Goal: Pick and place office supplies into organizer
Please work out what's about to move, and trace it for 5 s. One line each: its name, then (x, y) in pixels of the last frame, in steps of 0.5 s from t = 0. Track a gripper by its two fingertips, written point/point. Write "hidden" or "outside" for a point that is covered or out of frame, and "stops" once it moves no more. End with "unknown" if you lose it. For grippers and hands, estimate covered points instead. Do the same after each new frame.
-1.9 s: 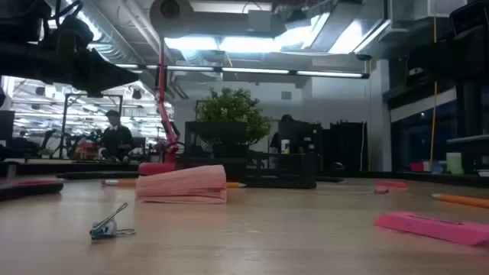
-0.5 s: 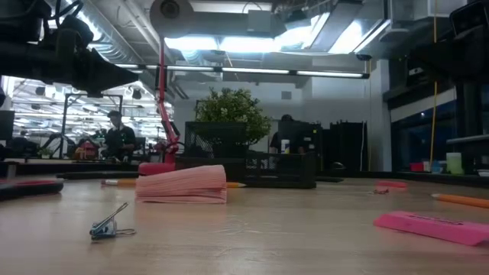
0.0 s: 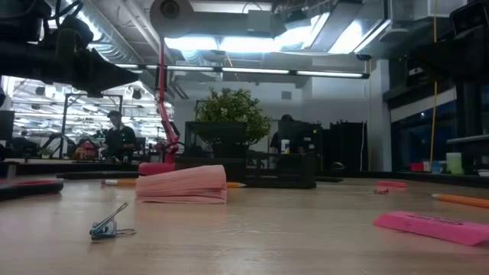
robot's left gripper: (137, 79)/(137, 79) (137, 79)/(137, 79) (137, 79)/(137, 79) (137, 79)/(137, 79) (137, 79)/(137, 79) (137, 79)/(137, 79) (137, 79)/(137, 79) (137, 79)/(137, 79) (138, 90)/(138, 89) (141, 86)/(141, 86) (140, 90)/(140, 89)
robot's right gripper: (413, 48)/(409, 50) (413, 48)/(409, 50) (413, 48)/(409, 50) (413, 48)/(409, 50) (413, 48)/(409, 50) (413, 48)/(409, 50) (413, 48)/(409, 50) (413, 48)/(409, 50) (413, 48)/(409, 50) (400, 44)/(397, 46) (387, 50)/(387, 50)

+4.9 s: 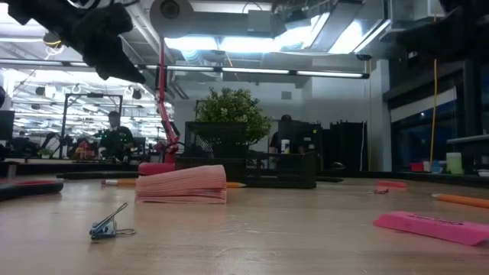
black pen: (99, 175) (99, 175) (99, 175) (99, 175) (99, 175) (99, 175) (99, 175) (99, 175) (98, 174) (98, 169) (114, 141)
robot's left gripper: (143, 85)/(143, 84) (141, 105)/(141, 105) (145, 103)/(145, 103) (133, 108)/(135, 106) (123, 135)/(127, 136) (118, 157)/(122, 159) (117, 166)/(121, 168) (119, 176)/(123, 177) (119, 176)/(120, 177) (117, 174)/(117, 174) (131, 140)/(131, 140)
robot's right gripper: (394, 39)/(394, 39) (372, 60)/(371, 60) (367, 65)/(367, 65) stops

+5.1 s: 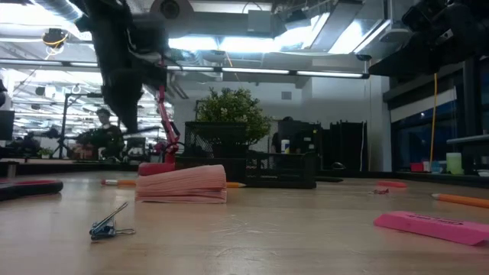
black pen: (118, 134) (155, 86) (174, 70) (190, 73) (206, 80) (221, 88) (222, 105) (220, 125) (218, 142) (217, 147) (217, 147)
robot's left gripper: (134, 131)/(134, 131) (166, 78)/(166, 77) (180, 59)/(180, 58) (187, 40)/(186, 39) (211, 49)/(211, 49) (226, 74)/(226, 74) (228, 96)/(228, 95) (226, 111)/(226, 111) (224, 120)/(224, 120) (224, 121)/(224, 119) (226, 83)/(226, 80)

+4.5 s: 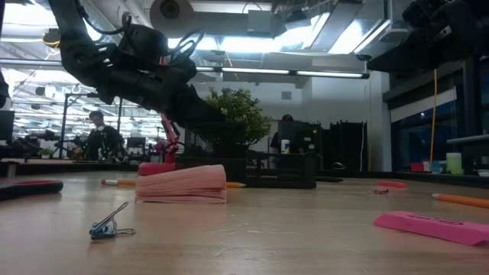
robot's left gripper: (224, 121)/(224, 119) (226, 83)/(226, 80) (200, 70)/(199, 70) (188, 74)/(188, 74) (186, 78)/(186, 78) (186, 78)/(186, 78) (185, 81)/(184, 81) (183, 83)/(183, 83) (183, 83)/(183, 83) stops
robot's right gripper: (367, 63)/(366, 64) (367, 63)/(366, 64) (367, 63)/(366, 64) (360, 66)/(360, 66) (374, 103)/(374, 103) (377, 138)/(381, 139) (372, 150)/(385, 150) (374, 158)/(389, 158) (379, 176)/(393, 176) (378, 189)/(393, 188) (382, 184)/(397, 183)

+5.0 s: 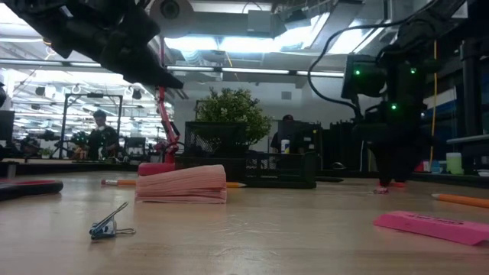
pink eraser: (391, 184) (391, 184) (392, 184) (392, 184) (377, 173) (361, 162) (332, 134) (306, 98) (280, 77) (254, 82) (223, 96)
robot's right gripper: (382, 184)/(397, 183) (377, 182)/(392, 182) (386, 187)/(397, 187) (386, 188)/(395, 187) (384, 184)/(390, 184) (365, 171)/(370, 171) (322, 129)/(326, 131) (291, 89)/(293, 94) (273, 54)/(273, 60) (246, 72)/(246, 76) (217, 94)/(219, 97)

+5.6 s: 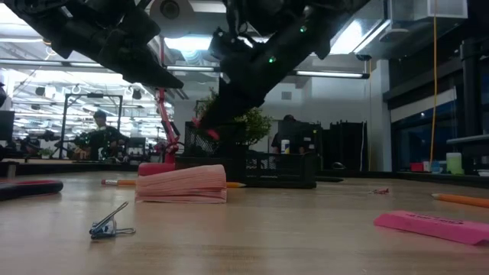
pink eraser: (206, 129) (214, 147) (215, 148) (215, 149) hidden hidden hidden hidden hidden hidden hidden
robot's right gripper: (201, 126)/(204, 126) (208, 145)/(210, 143) (210, 146)/(212, 144) (210, 147)/(212, 145) (208, 145)/(211, 142) (208, 129)/(210, 127) (216, 104)/(216, 104) (257, 85)/(257, 85) (292, 73)/(292, 73) (305, 101)/(305, 101) (308, 108)/(308, 108)

